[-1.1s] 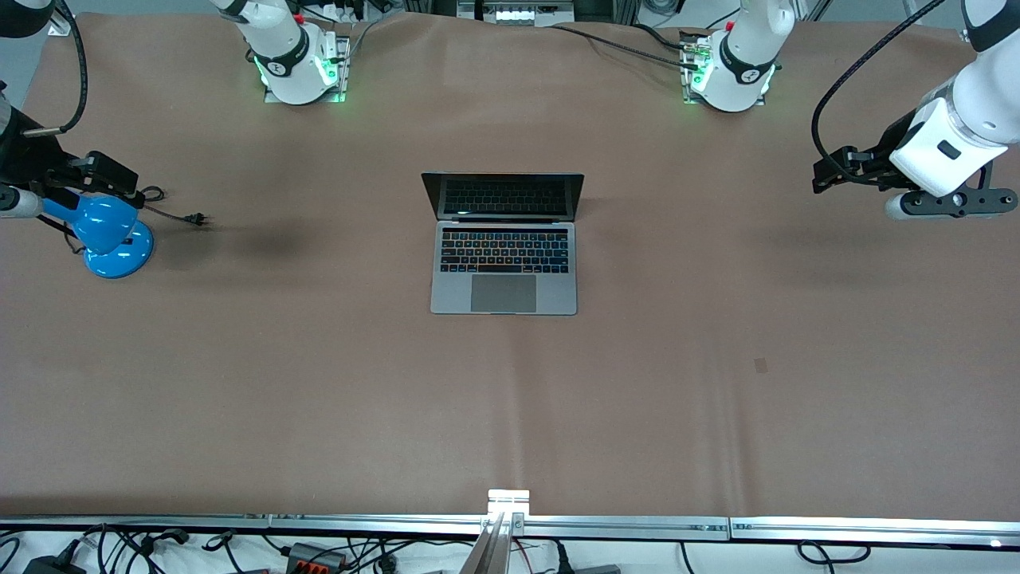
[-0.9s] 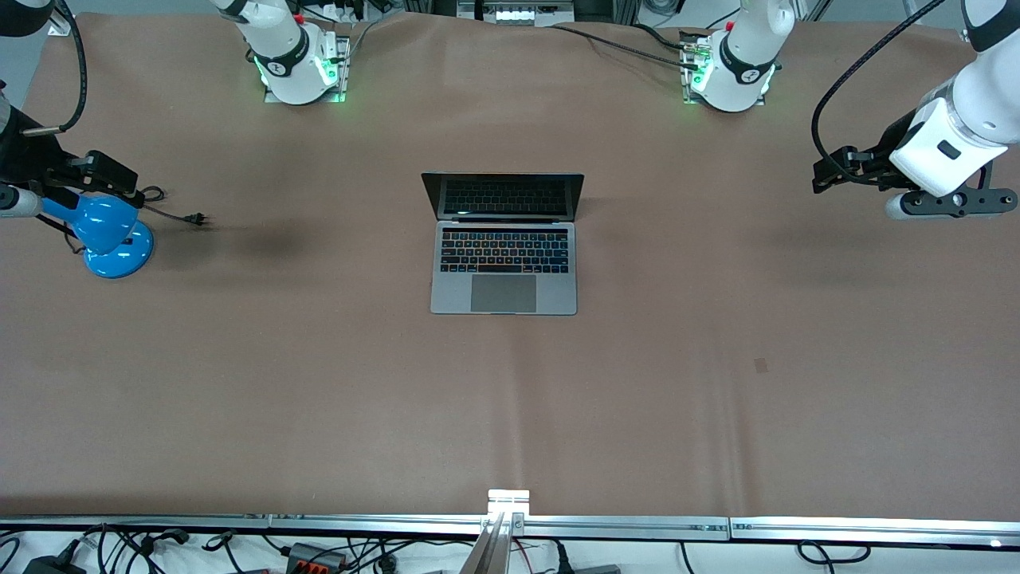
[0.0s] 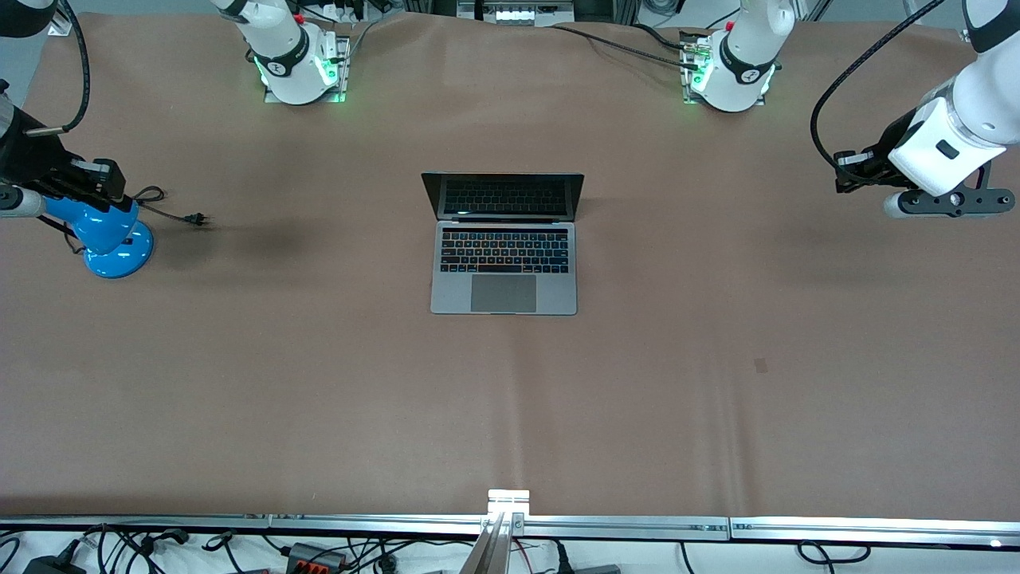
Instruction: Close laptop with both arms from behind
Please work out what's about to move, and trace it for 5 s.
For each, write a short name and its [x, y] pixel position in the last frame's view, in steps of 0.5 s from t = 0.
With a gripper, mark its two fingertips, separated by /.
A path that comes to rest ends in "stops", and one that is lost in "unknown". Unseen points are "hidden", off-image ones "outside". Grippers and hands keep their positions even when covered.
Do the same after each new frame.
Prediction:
silver laptop: [504, 244] [504, 244] [504, 244] [504, 244] [504, 244] [504, 249] [504, 257] [504, 265] stops
robot's left gripper: [836, 188]/[846, 187] [835, 178]/[836, 178] [752, 175]/[753, 175] [640, 144]/[641, 144] [588, 132]/[589, 132] [575, 161]/[576, 161] [559, 182]/[559, 182] [558, 219]/[559, 219] [564, 245]/[564, 245] [561, 263]/[561, 263] [556, 271]/[556, 271]
robot's right gripper: [107, 207]/[129, 206] [156, 207]/[157, 207] [304, 191]/[305, 191] [402, 147]/[403, 147] [444, 142]/[445, 142] [446, 165]/[447, 165] [437, 189]/[437, 189] [437, 226]/[437, 226] [436, 263]/[436, 263] [443, 282]/[443, 282] [443, 286]/[443, 286]

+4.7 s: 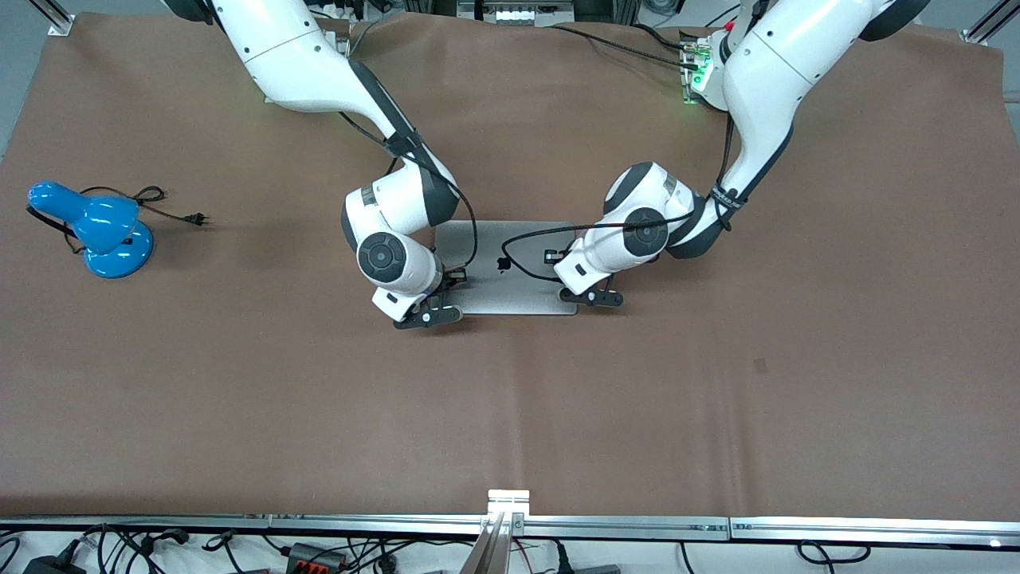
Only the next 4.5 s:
robot's left gripper: [559, 266]/[559, 266] [556, 274]/[556, 274] [585, 263]/[586, 263] [681, 224]/[682, 224] [826, 193]/[851, 195] [836, 209]/[897, 212] stops
robot's right gripper: [443, 285]/[444, 285] [442, 287]/[443, 287] [420, 307]/[421, 307] [335, 286]/[336, 285] [238, 275]/[259, 274] [140, 279]/[200, 286] [73, 276]/[131, 282] [62, 268]/[126, 271] [74, 230]/[135, 233] [81, 203]/[141, 206]

